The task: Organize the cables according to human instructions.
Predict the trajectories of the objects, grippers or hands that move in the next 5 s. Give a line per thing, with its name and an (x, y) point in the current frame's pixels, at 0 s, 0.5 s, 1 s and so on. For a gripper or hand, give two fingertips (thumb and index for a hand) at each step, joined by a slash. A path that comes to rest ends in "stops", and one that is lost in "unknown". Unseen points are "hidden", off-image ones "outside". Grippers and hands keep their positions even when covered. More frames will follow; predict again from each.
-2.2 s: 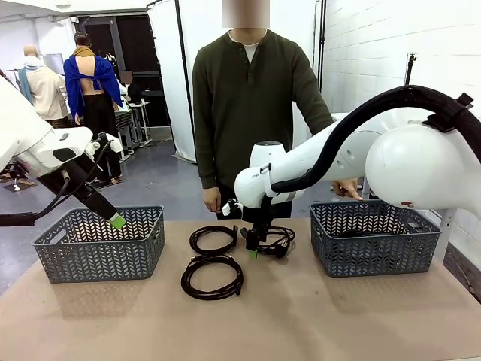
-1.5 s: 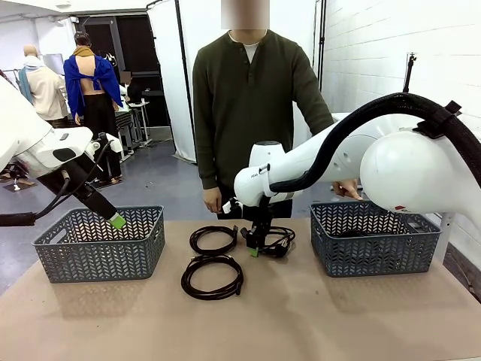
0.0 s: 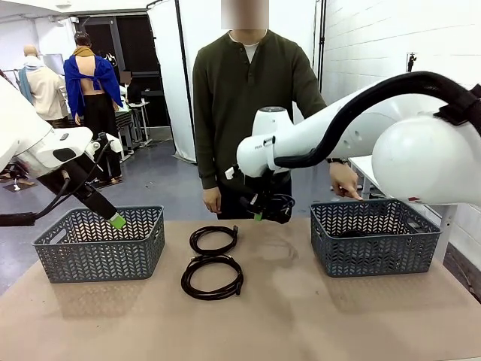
black power cord with plug: (268, 207) (268, 188) (285, 188) (285, 191) (294, 188) (327, 187) (353, 197) (359, 205) (359, 214) (360, 227) (361, 240)
hand on the right: (342, 194)/(362, 199) (342, 194)/(362, 199) (339, 193)/(358, 198) (297, 199)/(303, 205) (292, 202)/(297, 205) stops
robot's right gripper: (260, 217)/(258, 219) (263, 202)/(262, 204) (283, 202)/(284, 205) (284, 205)/(285, 208) (289, 203)/(290, 205) (327, 197)/(328, 200) (357, 208)/(359, 211) (361, 219)/(363, 222) (361, 225)/(363, 228) (360, 224)/(365, 233) (358, 210)/(368, 228)

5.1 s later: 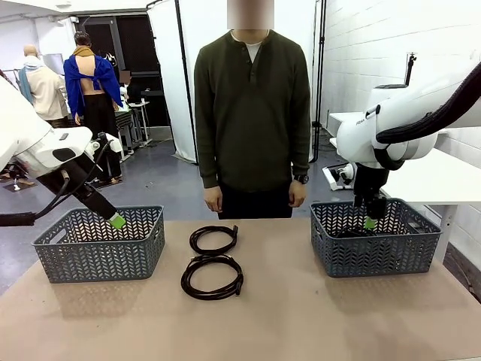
hand on the left: (220, 210)/(216, 211) (220, 210)/(216, 211) (220, 210)/(216, 211) (219, 210)/(215, 211) (219, 210)/(215, 212) (219, 210)/(215, 212) (210, 211)/(206, 214) (186, 210)/(180, 216) (149, 199)/(135, 208) (143, 197)/(125, 206) (142, 197)/(125, 206)
hand on the right: (290, 204)/(294, 207) (290, 204)/(294, 208) (290, 204)/(294, 207) (289, 205)/(293, 208) (289, 205)/(293, 208) (289, 205)/(293, 208) (290, 205)/(293, 208) (291, 204)/(295, 207) (297, 201)/(302, 204) (314, 199)/(319, 201) (322, 199)/(327, 201)
robot's right gripper: (358, 208)/(368, 227) (356, 204)/(366, 224) (353, 196)/(360, 214) (333, 183)/(333, 201) (311, 191)/(306, 211) (303, 201)/(295, 221) stops

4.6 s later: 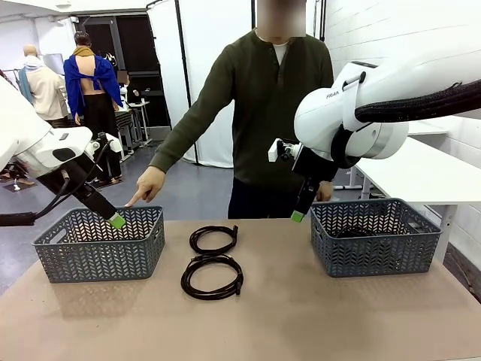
hand on the right: (318, 199)/(322, 201) (321, 199)/(325, 201) (311, 200)/(315, 203) (295, 204)/(299, 207) (292, 204)/(296, 208) (288, 205)/(292, 208) stops
robot's left gripper: (121, 225)/(105, 212) (121, 225)/(105, 212) (122, 226)/(106, 213) (152, 226)/(132, 217) (180, 231)/(157, 224) (188, 237)/(163, 230) (188, 237)/(164, 230) (199, 244)/(172, 239) (225, 250)/(195, 250) (245, 260)/(215, 262) (246, 262)/(216, 264)

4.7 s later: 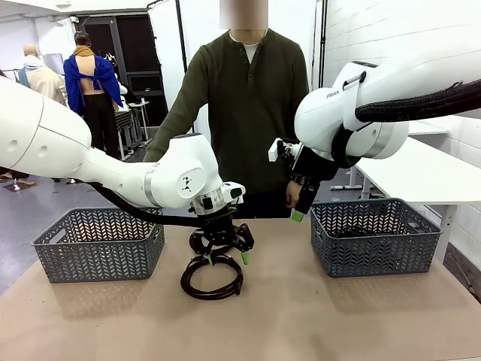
robot's left gripper: (246, 262)/(216, 264) (246, 262)/(216, 264) (246, 265)/(215, 268) (251, 266)/(220, 270) (253, 270)/(222, 274) (253, 274)/(222, 277) (253, 275)/(221, 278) (253, 277)/(222, 279) (249, 280)/(223, 281) (242, 281)/(231, 282) (240, 282)/(236, 282)

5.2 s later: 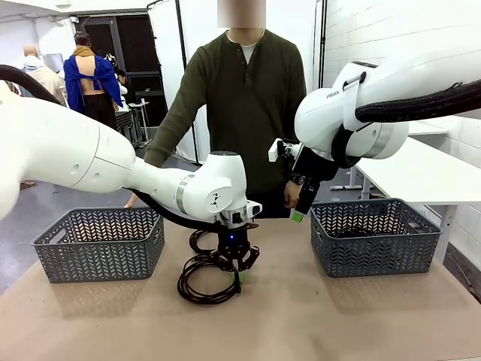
large coiled black cable: (209, 280) (204, 267) (190, 252) (179, 233) (166, 214) (160, 204) (156, 200) (152, 198) (135, 196) (110, 201) (101, 204)
hand on the left: (141, 198)/(125, 207) (147, 196)/(132, 200) (198, 205)/(191, 210) (217, 209)/(213, 211) stops
robot's left gripper: (240, 281)/(236, 281) (237, 268)/(232, 268) (225, 256)/(220, 256) (208, 239)/(203, 239) (188, 224)/(185, 223) (174, 214)/(172, 213) (177, 218)/(175, 216) (173, 217)/(171, 216) (137, 213)/(137, 211) (101, 218)/(103, 216) (94, 222)/(95, 220)

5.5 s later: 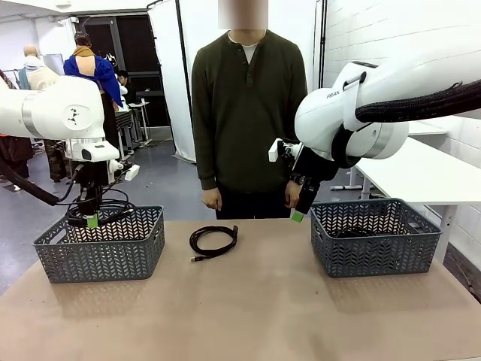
large coiled black cable: (100, 210) (103, 212) (105, 215) (105, 228) (105, 245) (104, 255) stops
robot's left gripper: (93, 226)/(94, 225) (94, 227)/(95, 225) (99, 231)/(101, 229) (103, 232)/(105, 230) (105, 232)/(106, 229) (103, 231)/(108, 222) (103, 226)/(112, 211) (104, 224)/(113, 209) (105, 225)/(114, 210) (128, 222)/(132, 208) (139, 227)/(138, 211)

